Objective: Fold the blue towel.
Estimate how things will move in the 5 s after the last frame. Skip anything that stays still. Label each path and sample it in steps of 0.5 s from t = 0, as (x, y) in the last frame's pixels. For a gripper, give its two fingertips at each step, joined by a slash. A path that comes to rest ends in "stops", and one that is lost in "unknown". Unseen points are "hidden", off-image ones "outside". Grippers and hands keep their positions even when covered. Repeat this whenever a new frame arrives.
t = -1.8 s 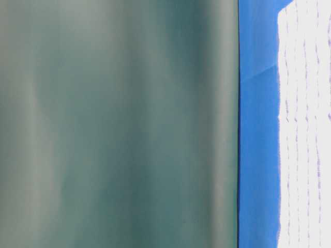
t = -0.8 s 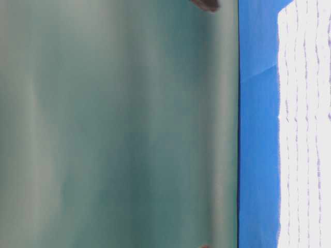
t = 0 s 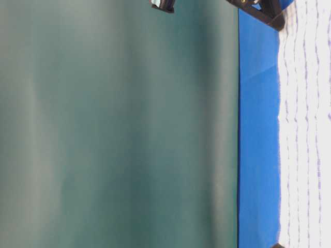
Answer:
white towel with blue stripes: (306, 124) (306, 124) (305, 124) (308, 127) (311, 130) (316, 129) (327, 118) (328, 114) stops
left gripper: (278, 244)/(283, 247) (278, 246)/(282, 247) (268, 239)/(272, 242) outside outside outside outside outside outside outside outside
right gripper: (280, 29)/(283, 26) (276, 29)/(280, 26) (268, 29)/(272, 27) outside outside outside outside outside outside outside outside

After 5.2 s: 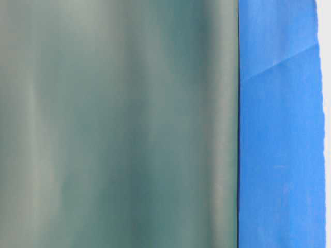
white towel with blue stripes: (326, 114) (312, 123) (285, 125) (273, 115) (266, 103) (259, 91) (269, 44) (274, 46) (282, 75) (290, 103) (293, 116)
left gripper: outside outside outside outside outside (220, 58)/(224, 61) (224, 1)/(229, 1) (248, 0)/(253, 1) (279, 49)/(285, 51) (311, 99)/(316, 102) (295, 146)/(304, 155)
right gripper: outside outside outside outside outside (169, 88)/(172, 85) (170, 79)/(173, 77) (178, 83)/(181, 80) (196, 103)/(199, 100) (213, 123)/(216, 120) (218, 125)/(221, 122)

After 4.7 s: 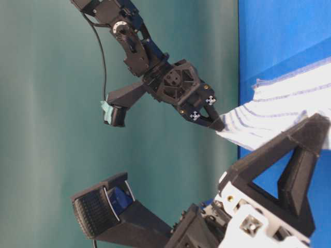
white towel with blue stripes: (292, 113) (294, 119) (296, 123) (296, 123) (296, 123) (296, 123) (296, 123) (294, 123) (291, 123) (288, 124) (286, 125)
left gripper: (322, 117)/(327, 120) (275, 169)/(287, 181) (231, 211)/(247, 224) (207, 228)/(220, 233) (205, 212)/(213, 215) (230, 163)/(234, 165) (255, 145)/(258, 147) (257, 144)/(260, 146) (253, 145)/(257, 147) (256, 155)/(260, 158) (261, 168)/(266, 171)
right gripper: (220, 130)/(223, 127) (216, 121)/(219, 119) (212, 100)/(215, 97) (214, 66)/(218, 63) (216, 60)/(220, 58) (230, 84)/(233, 82) (255, 94)/(258, 91) (258, 94)/(261, 91) (254, 92)/(258, 90) (258, 87)/(262, 85) (264, 81)/(269, 78)

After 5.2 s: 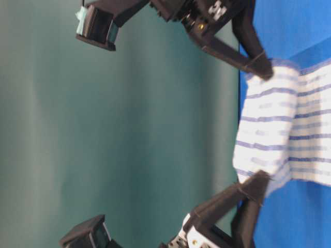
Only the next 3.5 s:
white towel with blue stripes: (284, 125) (305, 115) (315, 112) (316, 119) (317, 122) stops
left gripper: (263, 173)/(268, 176) (310, 175)/(320, 178) (299, 179)/(321, 179) (250, 195)/(271, 214) outside outside outside outside
right gripper: (267, 78)/(272, 75) (295, 65)/(301, 60) (300, 59)/(309, 51) (252, 62)/(270, 47) (189, 36)/(201, 17) outside outside outside

